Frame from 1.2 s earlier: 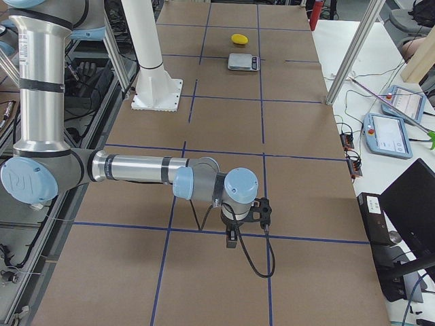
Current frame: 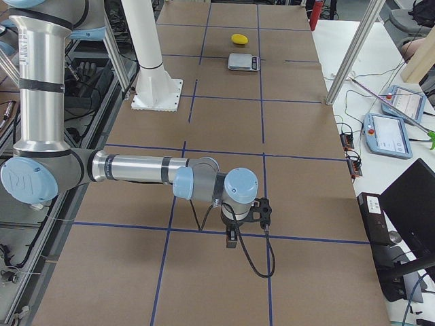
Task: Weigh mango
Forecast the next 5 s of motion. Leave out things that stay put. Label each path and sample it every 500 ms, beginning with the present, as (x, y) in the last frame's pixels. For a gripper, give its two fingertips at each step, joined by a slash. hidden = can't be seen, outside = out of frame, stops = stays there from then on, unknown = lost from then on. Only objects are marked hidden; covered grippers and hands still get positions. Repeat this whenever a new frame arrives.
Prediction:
yellow mango: (239, 39) (239, 39) (239, 39) (240, 39) (240, 39) (241, 38) (242, 45) (243, 51) (243, 56) stops
right gripper: outside outside (239, 38)/(239, 31) (240, 40)/(240, 34) (240, 42)/(240, 38) (242, 42)/(241, 37) (243, 48)/(241, 44) (245, 55)/(242, 50) (246, 58)/(242, 53) (246, 58)/(242, 51) outside

